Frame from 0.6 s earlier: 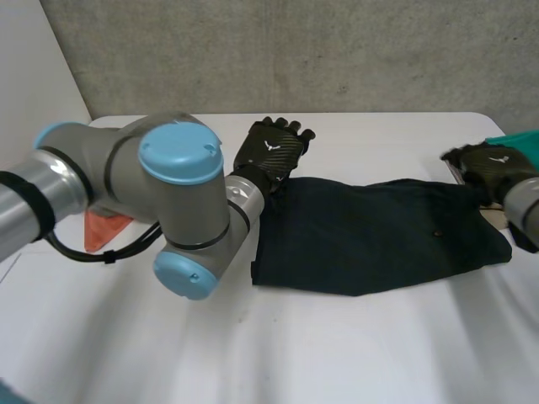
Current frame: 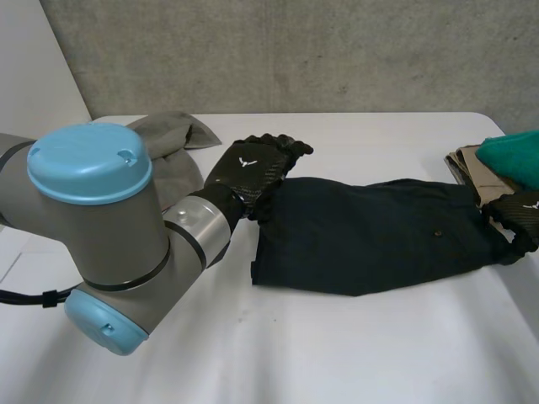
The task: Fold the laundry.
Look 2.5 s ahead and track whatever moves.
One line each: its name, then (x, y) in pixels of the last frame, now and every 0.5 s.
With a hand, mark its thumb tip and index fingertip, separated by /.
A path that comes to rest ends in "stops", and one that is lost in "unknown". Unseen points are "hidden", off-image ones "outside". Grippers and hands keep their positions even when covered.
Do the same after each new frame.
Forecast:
dark shorts: (373, 234) (350, 231) (341, 231) (332, 232) (323, 234) (315, 237)
left robot hand: (269, 221)/(311, 151) (234, 221)/(253, 125) (264, 247)/(287, 165) (294, 273)/(322, 205) (293, 281)/(323, 220) (271, 278)/(301, 219)
right robot hand: (508, 258)/(486, 216) (454, 174)/(442, 145) (436, 198)/(421, 152) (419, 223)/(401, 159) (392, 239)/(376, 171) (359, 251)/(349, 187)

